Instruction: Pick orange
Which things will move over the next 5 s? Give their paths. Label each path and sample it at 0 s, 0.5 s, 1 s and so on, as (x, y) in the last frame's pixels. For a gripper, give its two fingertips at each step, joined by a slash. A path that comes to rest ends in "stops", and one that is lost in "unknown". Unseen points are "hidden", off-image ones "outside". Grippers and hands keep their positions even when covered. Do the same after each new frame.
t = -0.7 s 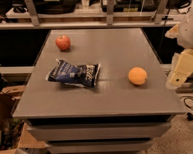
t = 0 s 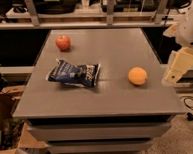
orange: (138, 76) (138, 76) (138, 76) (138, 76) (138, 76) (138, 76) (138, 76) (138, 76) (138, 77) (138, 78) (141, 72)
robot gripper: (164, 34)/(166, 84) (156, 38)/(156, 84) (149, 42)/(147, 84) (143, 45)/(140, 85) (140, 49)/(139, 88) (137, 52)/(138, 91) (136, 55)/(139, 94) (136, 60)/(138, 94) (134, 66)/(136, 90) (133, 69)/(134, 86) (135, 64)/(137, 81)

